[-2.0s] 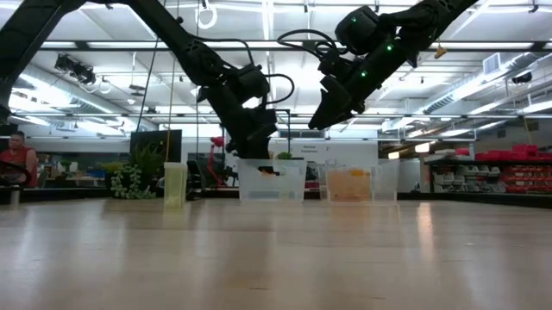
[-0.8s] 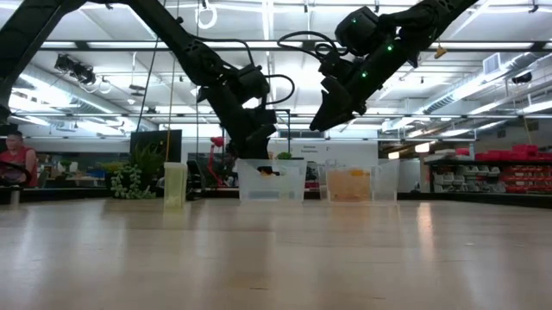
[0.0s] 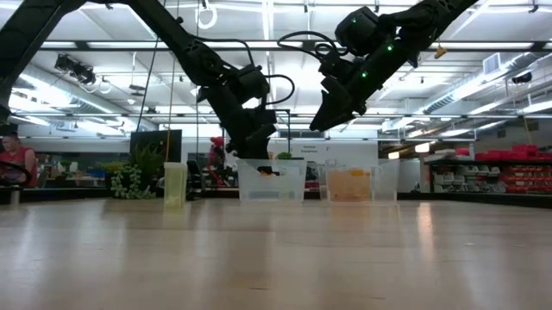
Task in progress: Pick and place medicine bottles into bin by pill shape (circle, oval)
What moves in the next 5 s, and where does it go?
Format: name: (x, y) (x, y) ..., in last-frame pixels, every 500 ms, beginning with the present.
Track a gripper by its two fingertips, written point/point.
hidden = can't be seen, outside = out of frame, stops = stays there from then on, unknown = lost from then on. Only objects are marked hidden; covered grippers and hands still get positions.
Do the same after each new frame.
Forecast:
orange pill bottle: (267, 166) (267, 167) (267, 167) (268, 167) (268, 166) (269, 166) (272, 164) (274, 162) (276, 162) (277, 161) (283, 158)
robot's left gripper: (264, 172)/(268, 172) (263, 173)/(266, 173) (263, 173)/(267, 173) (263, 173)/(267, 173) (263, 173)/(266, 173) (264, 172)/(265, 174) (269, 170)/(269, 172) (276, 166)/(275, 168) (276, 165)/(277, 167) (277, 165)/(277, 167) (286, 160)/(286, 161)
robot's right gripper: (311, 129)/(319, 131) (311, 129)/(319, 131) (311, 129)/(319, 131) (311, 129)/(319, 131) (309, 127)/(315, 129) (291, 136)/(296, 138) (278, 152)/(282, 151) (276, 149)/(279, 148) (278, 146)/(281, 146) (281, 141)/(284, 140) (282, 143)/(285, 142)

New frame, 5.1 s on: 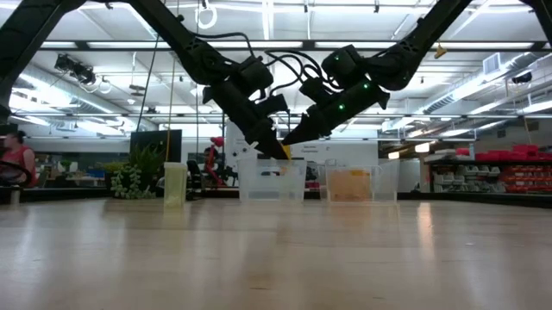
orange pill bottle: (285, 158) (286, 158) (286, 158) (286, 158) (284, 155) (284, 151) (283, 146) (279, 141) (277, 139) (273, 140) (267, 152)
robot's left gripper: (286, 160)/(287, 161) (287, 159)/(288, 160) (287, 159)/(288, 160) (287, 159)/(288, 161) (277, 153)/(278, 155) (263, 142)/(264, 142) (241, 136)/(243, 134) (226, 124)/(228, 117) (209, 120)/(209, 111) (192, 120)/(191, 108) (189, 120)/(188, 109)
robot's right gripper: (282, 143)/(285, 142) (284, 145)/(286, 144) (284, 145)/(286, 144) (284, 145)/(286, 144) (284, 145)/(286, 144) (284, 144)/(285, 144) (281, 136)/(283, 136) (277, 130)/(280, 130) (275, 130)/(278, 131) (270, 119)/(273, 120) (263, 142)/(266, 143)

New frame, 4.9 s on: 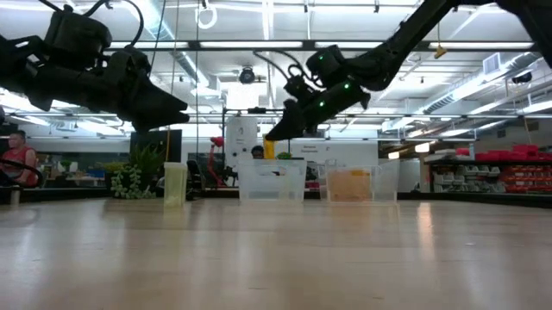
orange pill bottle: (269, 148) (260, 166) (258, 183) (257, 184) stops
robot's left gripper: (189, 120)/(188, 109) (189, 120)/(187, 110) (187, 128)/(185, 119) (187, 128)/(185, 119) (186, 130)/(185, 121) (186, 131)/(185, 122) (184, 134)/(184, 125) (182, 138)/(181, 128) (179, 142)/(175, 131) (171, 156)/(170, 148) (148, 176)/(152, 172)
robot's right gripper: (266, 137)/(270, 138) (256, 162)/(259, 163) (255, 175)/(258, 176) (260, 180)/(264, 182) (262, 176)/(267, 178) (266, 144)/(271, 146) (257, 126)/(261, 129) (248, 119)/(251, 124) (239, 119)/(242, 126) (224, 128)/(226, 133) (222, 130)/(225, 135)

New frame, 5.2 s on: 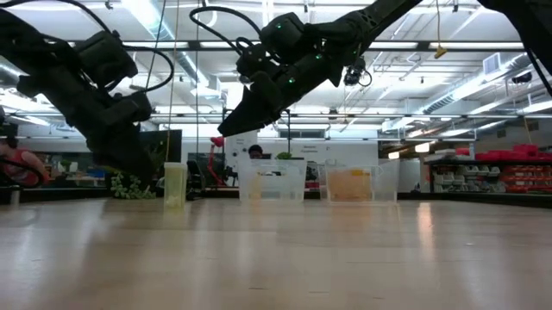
pale yellow pill bottle: (179, 185) (186, 190) (193, 195) (199, 199) stops
robot's left gripper: (148, 178)/(151, 174) (153, 194)/(157, 191) (175, 185)/(178, 180) (165, 194)/(167, 191) (172, 187)/(174, 185) (166, 192)/(167, 191) (166, 192)/(167, 191) (168, 190)/(170, 189) stops
robot's right gripper: (221, 129)/(224, 134) (221, 129)/(224, 134) (222, 130)/(225, 135) (228, 136)/(230, 141) (219, 134)/(225, 139) (195, 165)/(208, 166) (197, 170)/(212, 170) (197, 167)/(214, 167) (189, 179)/(208, 179) (194, 186)/(213, 185) (191, 209)/(211, 207)

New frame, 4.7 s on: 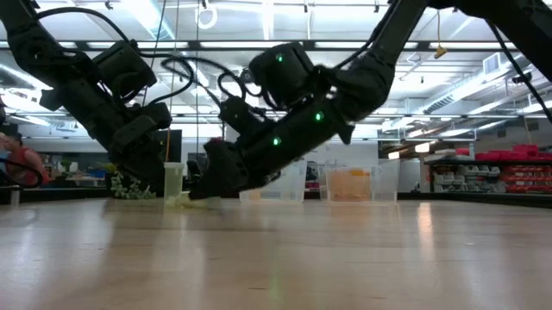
pale yellow pill bottle: (199, 199) (198, 199) (196, 199) (193, 199) (204, 198) (217, 196) (220, 193) (219, 191) (220, 189) (230, 137) (246, 129)
robot's right gripper: (194, 196)/(213, 193) (193, 210)/(212, 208) (198, 213)/(211, 210) (200, 213)/(210, 211) (212, 209)/(221, 206) (217, 205)/(225, 202) (221, 199)/(229, 196) (220, 198)/(227, 196) (221, 196)/(228, 194) (231, 144)/(237, 144) (247, 132)/(252, 132)

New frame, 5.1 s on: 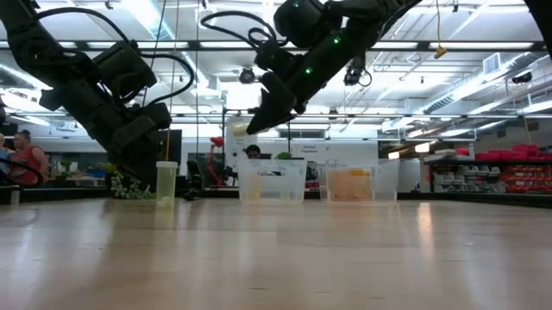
pale yellow pill bottle: (249, 127) (263, 122) (260, 129) (260, 128) (260, 127) (259, 126) (259, 125) (269, 131) (277, 124) (281, 123) (282, 123)
robot's left gripper: (169, 190)/(170, 188) (170, 189)/(171, 188) (200, 155)/(202, 154) (225, 130)/(227, 128) (241, 127)/(243, 125) (240, 129)/(243, 127) (235, 129)/(237, 127) (227, 128)/(229, 127) (221, 136)/(221, 135) (214, 129)/(214, 129) (209, 123)/(209, 123)
robot's right gripper: (250, 133)/(254, 133) (261, 124)/(265, 125) (261, 132)/(265, 134) (260, 133)/(263, 135) (262, 134)/(265, 136) (259, 123)/(262, 126) (259, 123)/(262, 126) (266, 130)/(269, 132) (276, 124)/(280, 126) (278, 124)/(282, 125) (280, 118)/(284, 119)

